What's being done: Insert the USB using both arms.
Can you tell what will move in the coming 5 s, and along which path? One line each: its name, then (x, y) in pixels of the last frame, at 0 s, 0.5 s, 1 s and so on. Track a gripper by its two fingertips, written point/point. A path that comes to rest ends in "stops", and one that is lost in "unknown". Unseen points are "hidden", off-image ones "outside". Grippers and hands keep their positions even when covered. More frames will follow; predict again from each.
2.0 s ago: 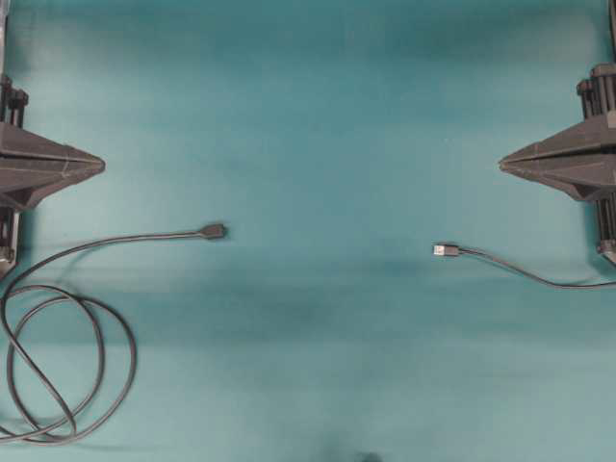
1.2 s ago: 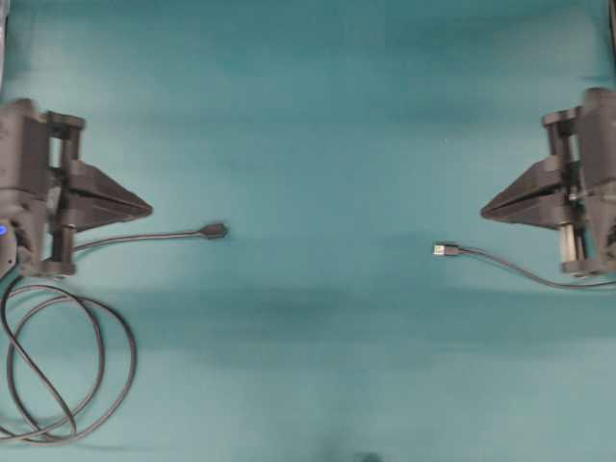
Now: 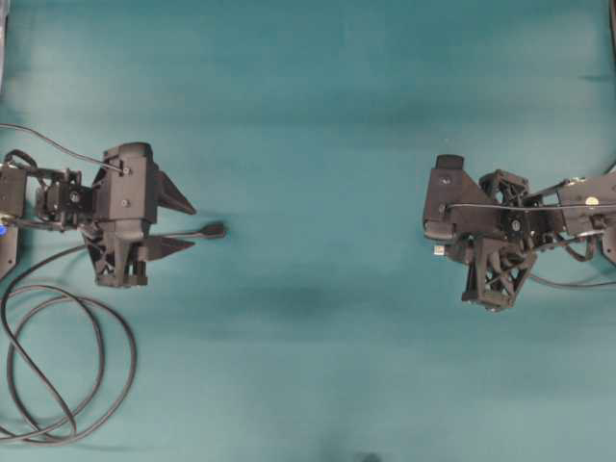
black USB plug with silver tip: (448, 250) (448, 250) (448, 250) hidden hidden hidden hidden hidden hidden hidden (460, 219)
robot's left gripper: (195, 206)/(191, 256) (199, 205)/(196, 255) (203, 207)/(199, 256) (207, 207)/(203, 257) (204, 208)/(201, 257) (208, 217)/(205, 264) (211, 203)/(210, 247) (216, 211)/(215, 252) (219, 227)/(218, 241) (211, 238)/(210, 252) (210, 236)/(210, 251)
robot's right gripper: (447, 260)/(448, 249) (446, 274)/(450, 232) (450, 270)/(452, 233) (448, 265)/(449, 238) (445, 262)/(445, 246) (445, 262)/(445, 246) (444, 262)/(444, 246) (444, 262)/(445, 246) (444, 262)/(444, 246) (446, 259)/(445, 243) (463, 227)/(461, 208)

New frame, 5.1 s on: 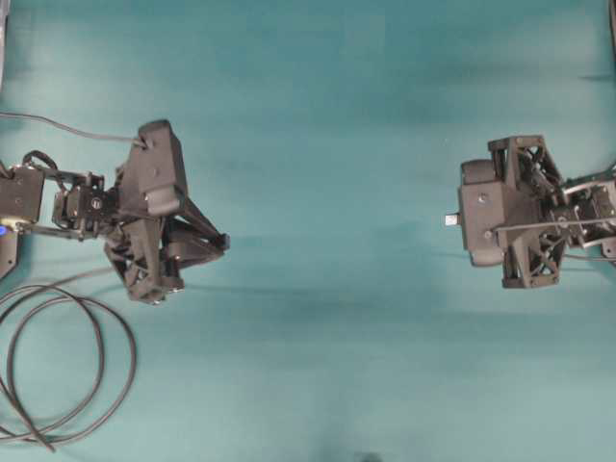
black USB socket connector: (218, 244) (226, 284) (234, 323) (273, 312) (303, 304) (328, 305) (336, 304) (340, 300) stops
black USB plug with silver tip: (460, 219) (442, 217) (424, 215) (412, 241) (405, 256) (397, 264) (378, 273) (367, 279) (365, 278) stops
robot's left gripper: (215, 238)/(216, 252) (228, 280)/(230, 290) (217, 339)/(215, 339) (262, 317)/(258, 314) (295, 314)/(292, 310) (322, 317)/(319, 313) (334, 313)/(332, 309) (336, 312)/(334, 308) (339, 305)/(337, 301) (342, 303)/(340, 299) (343, 302)/(341, 298)
robot's right gripper: (461, 228)/(459, 209) (450, 221)/(449, 202) (432, 224)/(431, 208) (419, 254)/(416, 240) (412, 269)/(408, 257) (406, 276)/(401, 264) (380, 289)/(374, 278) (376, 289)/(370, 278) (375, 289)/(369, 278) (373, 289)/(366, 278) (369, 291)/(362, 280)

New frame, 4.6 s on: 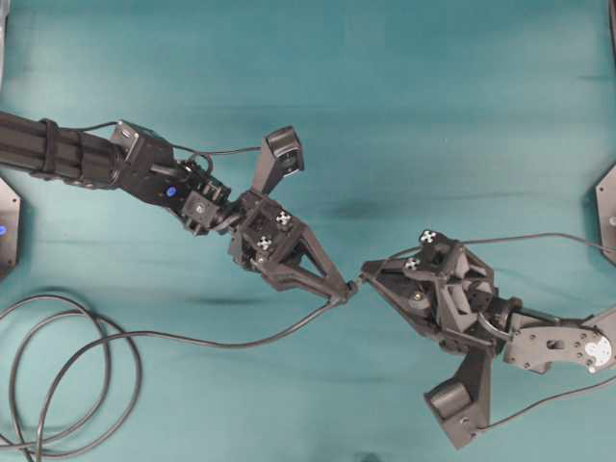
black USB socket connector: (344, 294) (342, 297) (340, 300) (342, 298) (345, 293) (345, 287) (343, 281) (331, 271) (316, 258) (309, 252) (311, 261)
black USB plug with silver tip: (364, 276) (361, 279) (357, 281) (358, 280) (361, 277) (362, 272) (361, 269) (349, 259) (332, 247) (325, 245) (329, 255)
robot's left gripper: (342, 303)/(340, 299) (344, 302)/(342, 299) (343, 305)/(342, 301) (351, 304)/(350, 301) (353, 295)/(352, 292) (354, 288)/(353, 285) (355, 286)/(354, 283) (335, 264)/(335, 263) (322, 264)/(326, 272) (324, 248)/(329, 259) (314, 224)/(338, 271)
robot's right gripper: (371, 289)/(364, 279) (367, 292)/(360, 281) (360, 300)/(353, 290) (358, 308)/(351, 299) (362, 298)/(354, 289) (363, 292)/(357, 282) (372, 290)/(362, 259) (406, 289)/(415, 236) (464, 223)/(490, 158) (498, 184)/(527, 121) (522, 167)/(551, 101)

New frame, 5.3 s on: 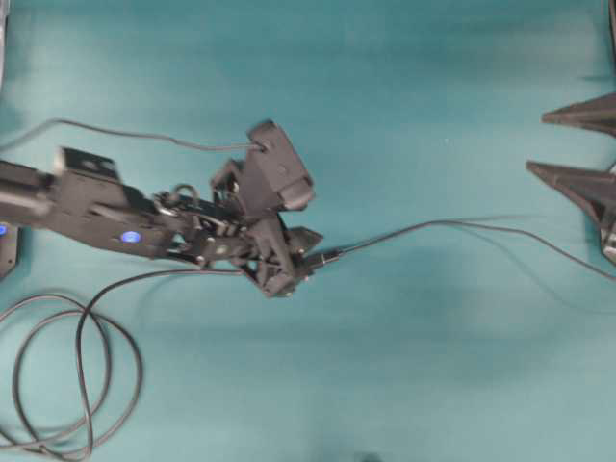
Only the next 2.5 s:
robot's left gripper: (303, 205)/(327, 256) (238, 210)/(253, 269) (111, 173)/(106, 239) (54, 169)/(49, 229) (61, 174)/(57, 231) (72, 195)/(64, 249)
robot's right gripper: (533, 171)/(555, 108) (555, 168)/(568, 110) (551, 173)/(563, 113) (540, 165)/(555, 113) (543, 149)/(559, 105) (539, 166)/(552, 123)

